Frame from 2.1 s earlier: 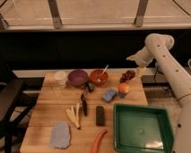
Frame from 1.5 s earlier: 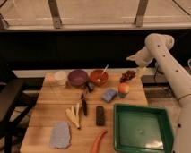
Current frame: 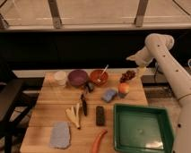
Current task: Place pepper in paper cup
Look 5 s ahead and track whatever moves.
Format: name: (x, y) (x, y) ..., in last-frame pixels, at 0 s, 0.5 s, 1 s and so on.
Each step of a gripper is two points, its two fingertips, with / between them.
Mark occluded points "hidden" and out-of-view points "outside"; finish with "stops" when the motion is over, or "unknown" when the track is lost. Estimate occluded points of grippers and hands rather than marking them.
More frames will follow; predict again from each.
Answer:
robot's right gripper: (136, 78)/(127, 62) (136, 78)/(127, 62) (131, 80)/(117, 66) (121, 90)/(104, 77) (117, 99)/(99, 87) (117, 99)/(99, 87) (111, 109)/(91, 98) (102, 126)/(81, 116) (98, 136)/(76, 127) (98, 136)/(76, 127) (101, 142)/(81, 132)

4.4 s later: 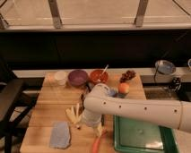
red chili pepper: (98, 142) (98, 142) (98, 142) (95, 141) (94, 137) (93, 124) (93, 103) (93, 93) (90, 88) (84, 78) (75, 72)
robot's right gripper: (98, 136)/(76, 127) (101, 141)/(80, 131) (102, 145)/(84, 135) (96, 142)/(90, 139) (94, 140)/(93, 139) (94, 125)/(93, 124) (94, 102)/(93, 102) (93, 94)/(92, 93) (93, 91)/(92, 90) (86, 79)/(85, 78) (74, 71)/(73, 71)

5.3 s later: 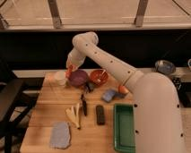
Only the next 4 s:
red chili pepper: (70, 70) (66, 68) (62, 67) (59, 67) (59, 69) (60, 71) (60, 72) (60, 73) (59, 74)
robot's right gripper: (71, 71)/(70, 70) (71, 70)/(70, 70) (63, 67)/(62, 66) (61, 67)/(60, 66) (61, 71)/(57, 69) (66, 73)/(55, 68) (68, 75)/(58, 69) (68, 75)/(57, 69) (71, 72)/(55, 62)

